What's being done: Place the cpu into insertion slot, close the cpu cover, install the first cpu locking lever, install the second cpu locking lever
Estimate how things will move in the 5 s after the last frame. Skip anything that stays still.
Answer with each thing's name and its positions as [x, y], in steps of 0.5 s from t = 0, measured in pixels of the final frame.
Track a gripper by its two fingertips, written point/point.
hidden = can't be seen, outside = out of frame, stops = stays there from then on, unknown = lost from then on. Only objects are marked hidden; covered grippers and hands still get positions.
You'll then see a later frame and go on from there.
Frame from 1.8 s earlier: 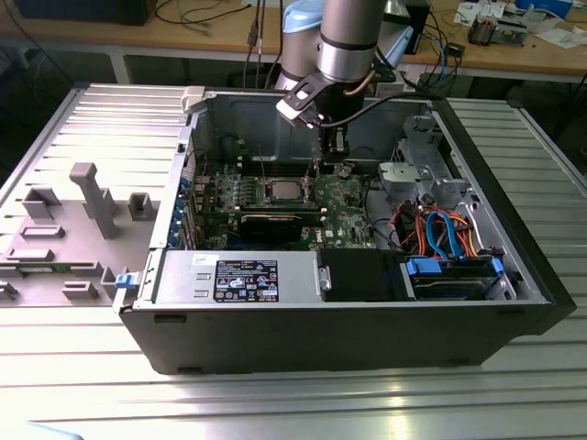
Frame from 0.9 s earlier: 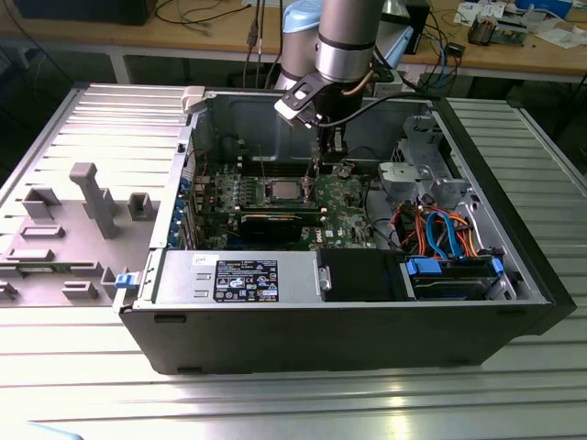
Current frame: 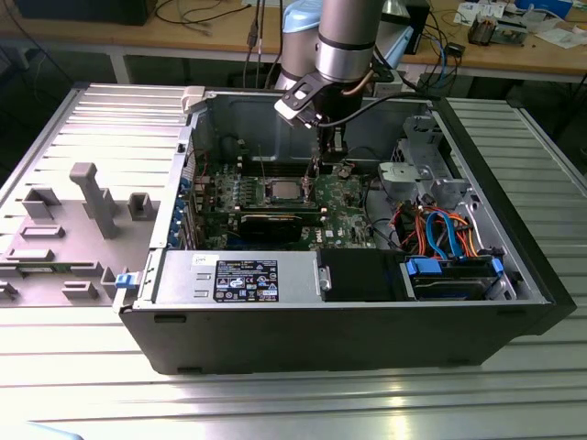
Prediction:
metal CPU socket cover: [310, 177] [309, 177] [309, 176] [308, 176] [307, 176] [301, 180] [295, 183] [289, 187] stops

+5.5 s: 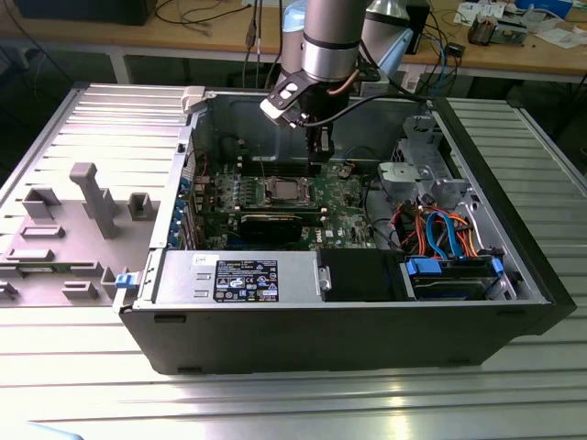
gripper: [313, 172]/[313, 172] [310, 172]/[310, 172] [302, 172]/[302, 172] [302, 172]/[302, 172] [302, 172]/[302, 172] [301, 172]/[301, 172] [298, 173]/[298, 172] stops

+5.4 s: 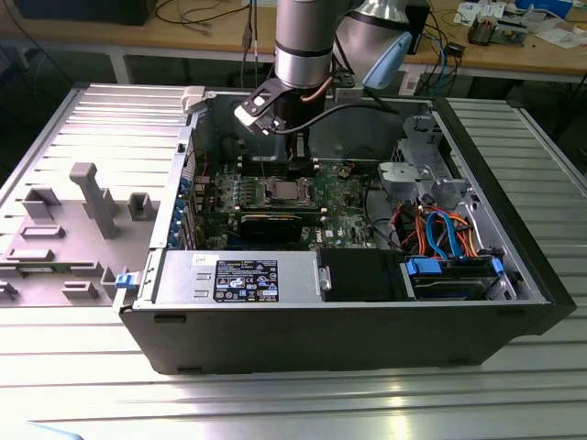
gripper: [292, 177]/[292, 177] [290, 179]/[290, 179] [286, 181]/[286, 181] [280, 184]/[280, 183] [277, 186]/[277, 186] [276, 189]/[276, 189] [276, 190]/[276, 189] [276, 190]/[276, 190] [277, 190]/[276, 189] [283, 190]/[283, 190] [287, 190]/[287, 190]

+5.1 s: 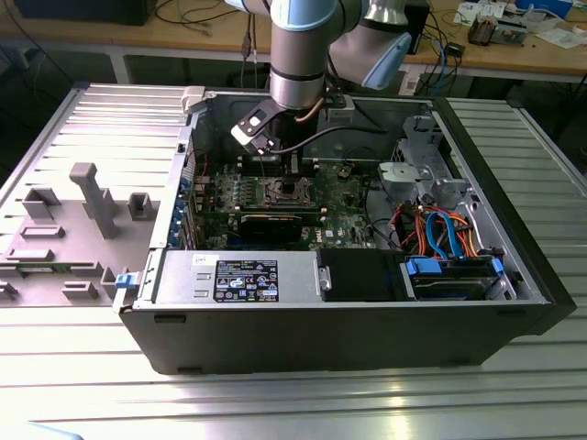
gripper: [288, 190]/[287, 190] [288, 190]/[288, 190] [288, 190]/[288, 190] [288, 188]/[288, 187] [288, 184]/[288, 184] [288, 181]/[288, 181] [289, 178]/[289, 177] stops

